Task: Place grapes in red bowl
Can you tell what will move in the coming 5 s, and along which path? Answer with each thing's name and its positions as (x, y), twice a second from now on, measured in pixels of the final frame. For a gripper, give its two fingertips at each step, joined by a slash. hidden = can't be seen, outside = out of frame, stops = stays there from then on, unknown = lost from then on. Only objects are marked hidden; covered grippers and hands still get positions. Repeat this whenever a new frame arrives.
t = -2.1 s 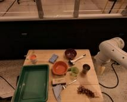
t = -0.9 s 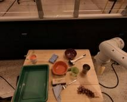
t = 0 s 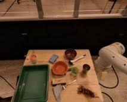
robot's right gripper: (102, 79)/(96, 64) (103, 83)/(97, 67) (103, 86)/(95, 70) (101, 89)/(93, 73) (100, 92)/(90, 76) (98, 96)/(88, 79) (94, 98)/(85, 82) (91, 96)/(84, 82) (90, 95)/(83, 82) stops

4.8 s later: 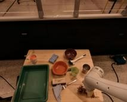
robot's right gripper: (90, 96)/(83, 83) (89, 95)/(84, 83) (89, 93)/(85, 85) (87, 89)/(86, 86) (88, 88)/(86, 84) (89, 92)/(85, 82) (89, 93)/(85, 83) (88, 92)/(84, 82) (87, 92)/(83, 81) stops

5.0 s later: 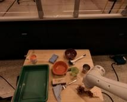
bunch of purple grapes: (84, 91) (85, 91) (85, 92) (85, 92) (85, 93) (84, 94) (84, 94) (84, 95) (84, 95) (83, 94) (82, 94)
robot's right gripper: (86, 91)/(83, 81) (86, 90)/(84, 81) (86, 91)/(83, 81) (87, 93)/(83, 81) (86, 91)/(83, 81) (86, 92)/(83, 82) (86, 94)/(84, 80) (86, 95)/(84, 81) (86, 95)/(83, 82) (85, 94)/(83, 84) (85, 93)/(84, 85)

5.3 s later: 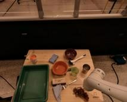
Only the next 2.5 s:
robot's right gripper: (85, 91)/(84, 86) (85, 92)/(83, 82) (86, 96)/(83, 80) (85, 97)/(82, 81) (83, 99)/(80, 83) (82, 99)/(80, 83)

